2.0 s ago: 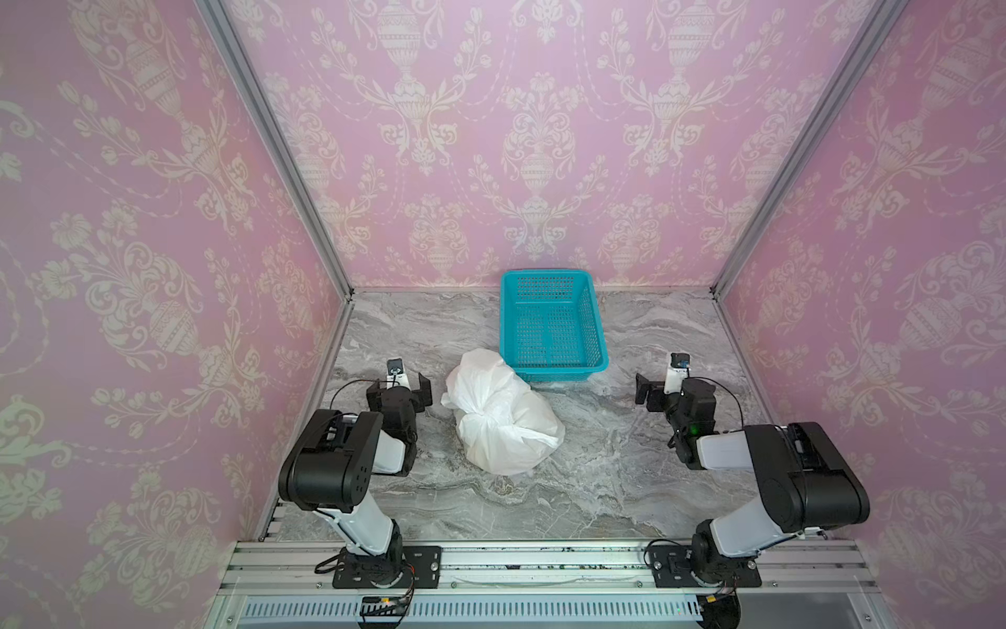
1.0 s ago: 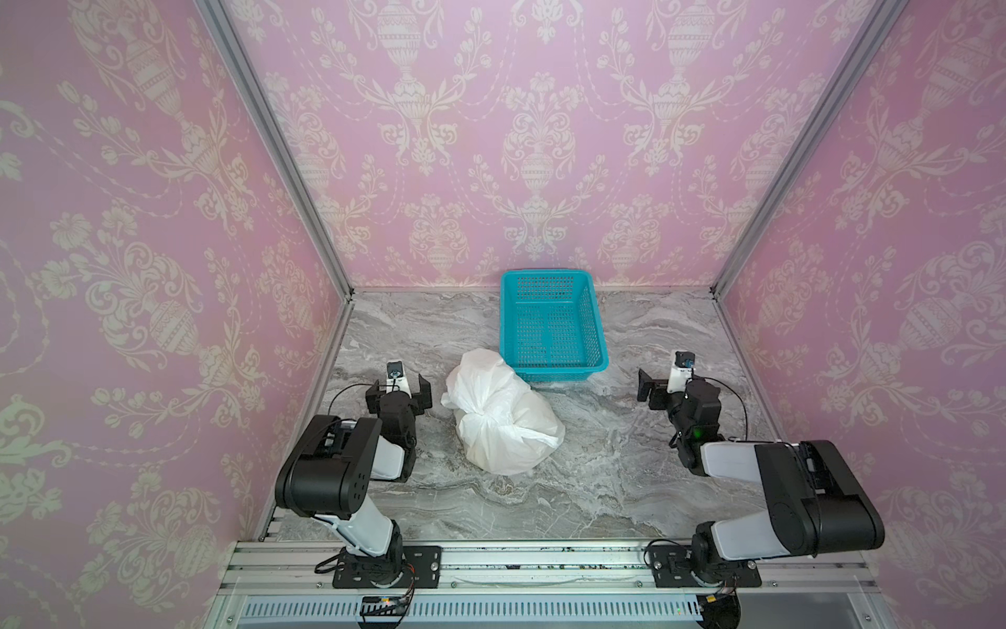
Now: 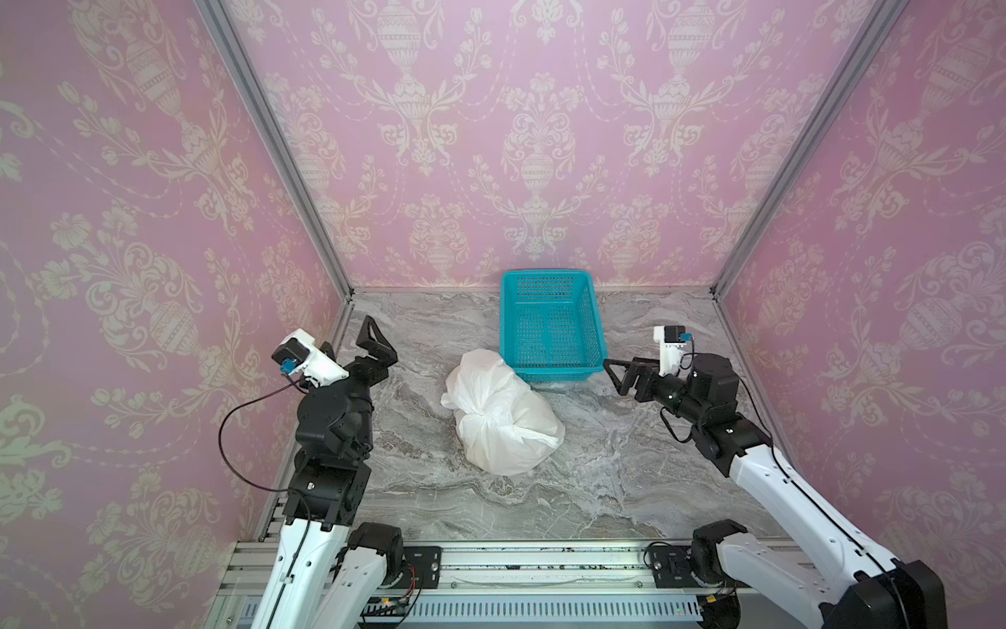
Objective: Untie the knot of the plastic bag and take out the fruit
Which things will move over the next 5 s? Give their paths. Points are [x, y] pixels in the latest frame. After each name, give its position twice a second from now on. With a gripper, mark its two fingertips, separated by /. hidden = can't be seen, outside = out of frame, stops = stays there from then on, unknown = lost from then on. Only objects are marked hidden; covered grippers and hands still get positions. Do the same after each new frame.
white plastic bag: [501, 415] [501, 415] [501, 415] [501, 414] [500, 409] [499, 409] [500, 408] [496, 406] [472, 406] [437, 401] [407, 396]
robot's left gripper: [330, 344]/[371, 319] [394, 369]/[426, 354] [436, 373]/[467, 368] [454, 386]/[486, 385] [448, 384]/[482, 383] [446, 384]/[484, 383] [469, 387]/[474, 387] [465, 383]/[466, 383] [436, 379]/[437, 379] [399, 378]/[400, 377] [398, 377]/[399, 377]
robot's right gripper: [604, 362]/[632, 360] [536, 404]/[558, 382] [523, 414]/[543, 393] [507, 386]/[512, 382] [506, 381]/[524, 367] [504, 427]/[522, 401] [485, 456]/[501, 430] [475, 435]/[485, 423] [463, 422]/[463, 421] [406, 425]/[406, 425] [388, 420]/[388, 419]

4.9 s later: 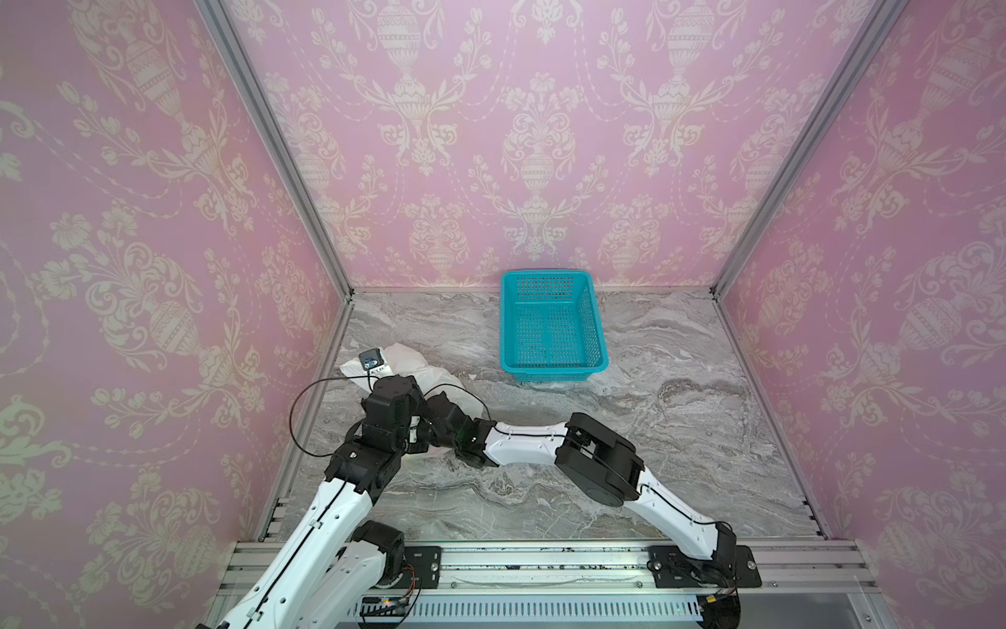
white plastic bag: [407, 396] [409, 398] [420, 410] [434, 410] [442, 408] [447, 411] [448, 412] [450, 414] [450, 418] [439, 415] [414, 410]
robot's left gripper: [398, 377]/[399, 377] [398, 380]/[399, 380] [398, 382]/[399, 382] [395, 385]/[396, 385] [390, 388]/[391, 387] [396, 388]/[397, 387] [401, 386]/[402, 385] [388, 390]/[389, 390] [373, 396]/[374, 396] [370, 397]/[371, 397] [366, 400]/[367, 399]
robot's right gripper: [387, 420]/[387, 420] [391, 422]/[391, 422] [417, 428]/[417, 428] [458, 421]/[458, 421] [494, 418]/[495, 418] [479, 431]/[504, 400] [462, 416]/[467, 410] [486, 400]/[486, 400] [510, 390]/[511, 389] [474, 385]/[476, 382] [396, 395]/[396, 394]

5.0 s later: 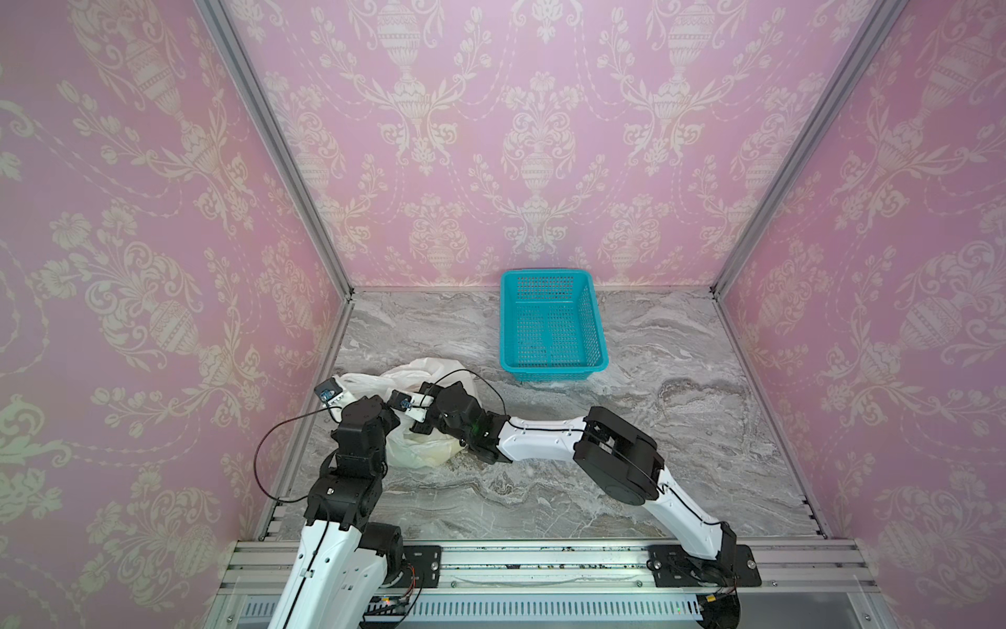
white plastic bag: [413, 410] [417, 409] [426, 412] [447, 408] [468, 403] [467, 412] [468, 414] [477, 402] [483, 394] stops
robot's left gripper: [366, 399]/[367, 399] [367, 400]/[367, 399] [367, 399]/[368, 398] [402, 369]/[403, 369] [417, 365]/[418, 365] [381, 372]/[422, 355] [406, 419]/[443, 408] [429, 433]/[470, 431] [447, 384]/[493, 401] [471, 390]/[508, 422] [457, 383]/[461, 385]
robot's right gripper: [396, 395]/[396, 394] [393, 396]/[394, 396] [409, 417]/[409, 416] [464, 384]/[464, 383] [519, 369]/[524, 367] [516, 373]/[553, 355] [489, 364]/[519, 345] [526, 338]/[526, 338] [549, 305]/[549, 305] [542, 303]/[543, 303] [549, 319]/[549, 319]

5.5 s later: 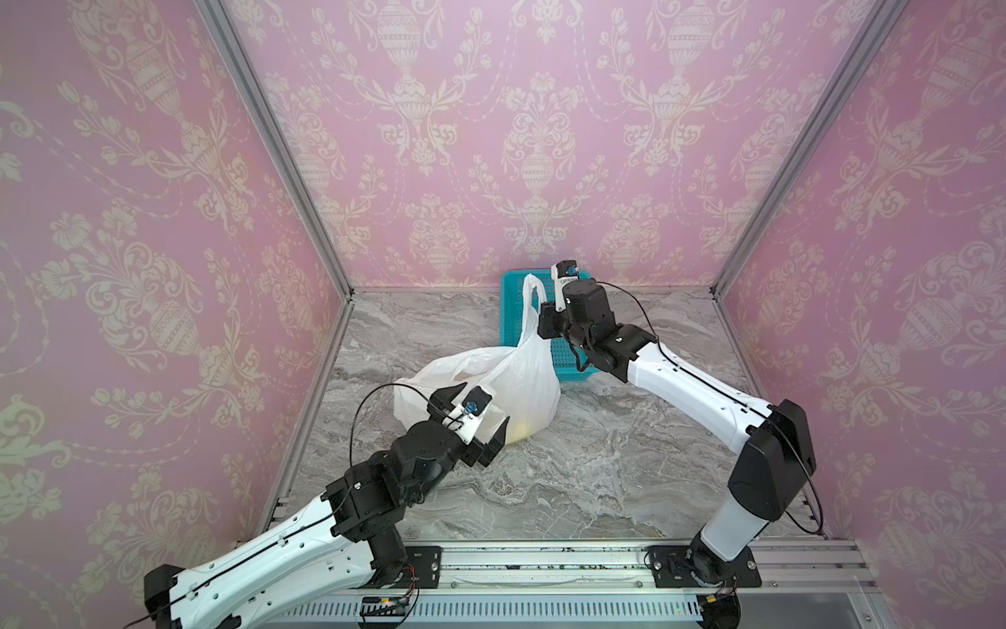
white plastic bag: [484, 392] [479, 395] [479, 399] [477, 395] [474, 384] [467, 382] [457, 392] [447, 402] stops
robot's left gripper: [466, 385]/[507, 417] [481, 389]/[510, 423] [442, 374]/[443, 375] [430, 341]/[431, 341] [428, 289]/[429, 289] [415, 325]/[416, 325] [417, 361]/[458, 368] [368, 295]/[429, 305] [360, 266]/[412, 281] [405, 275]/[439, 302] [441, 316]/[455, 354]
robot's right gripper: [543, 305]/[544, 305] [540, 300]/[540, 300] [548, 316]/[548, 316] [549, 308]/[549, 308] [532, 270]/[532, 270] [532, 294]/[532, 294] [535, 334]/[555, 331] [509, 391]/[533, 368] [445, 387]/[474, 360] [493, 370]/[493, 370] [507, 369]/[507, 369]

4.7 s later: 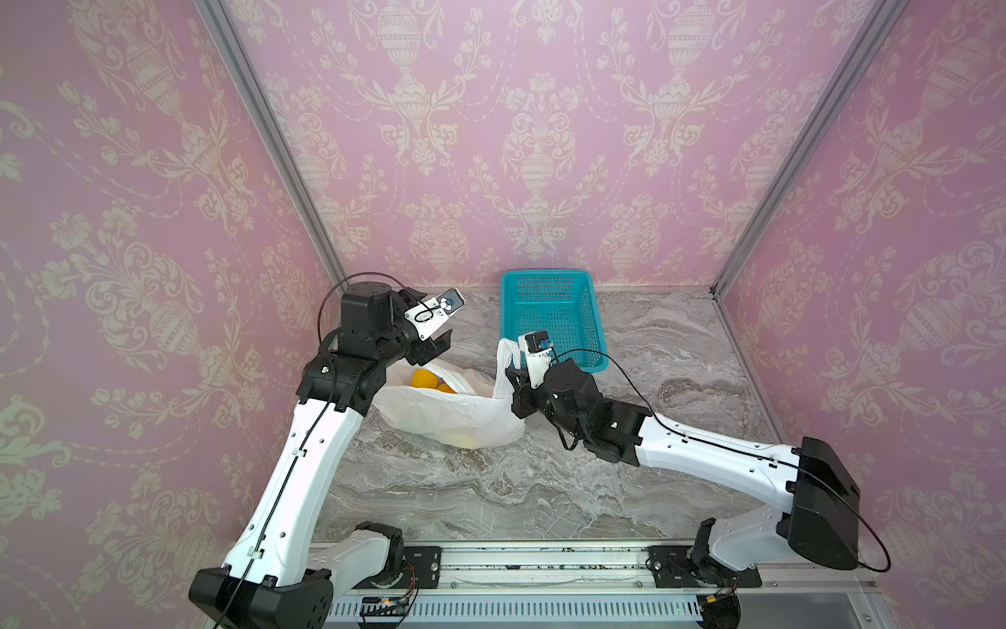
white plastic bag: [450, 406] [454, 406] [456, 406] [456, 403] [440, 382] [416, 347] [424, 338] [434, 360] [437, 365] stops
robot's left gripper: [424, 297]/[448, 330] [451, 341]/[458, 379] [443, 362]/[443, 397] [456, 360]/[456, 361] [413, 295]/[414, 296] [389, 247]/[390, 248] [450, 299]/[451, 300] [445, 320]/[446, 320] [450, 324]/[451, 324] [462, 329]/[463, 330] [463, 329]/[464, 329]
robot's right gripper: [507, 371]/[507, 370] [505, 369]/[505, 369] [502, 371]/[502, 371] [504, 372]/[512, 369] [520, 370]/[551, 362] [543, 364]/[577, 358] [515, 377]/[544, 368] [474, 381]/[503, 365] [492, 368]/[519, 360] [510, 353]/[526, 353] [461, 366]/[482, 367]

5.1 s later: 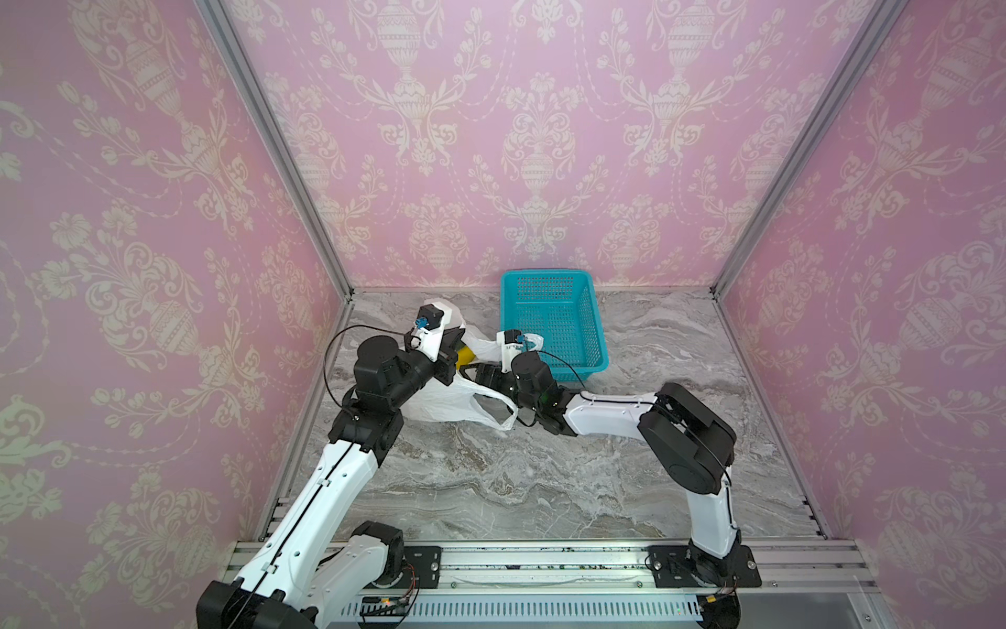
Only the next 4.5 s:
robot's left gripper: [463, 329]/[464, 329] [461, 327]/[462, 328] [434, 319]/[435, 319] [440, 325]/[441, 325] [446, 322]/[447, 323] [445, 322]/[446, 323] [441, 321]/[442, 322] stops
robot's right gripper: [461, 368]/[483, 369] [463, 375]/[481, 377] [498, 402]/[498, 402] [502, 422]/[516, 423] [461, 394]/[488, 397] [484, 412]/[496, 413] [467, 409]/[486, 412] [458, 398]/[465, 403] [465, 436]/[465, 436] [456, 453]/[475, 449]

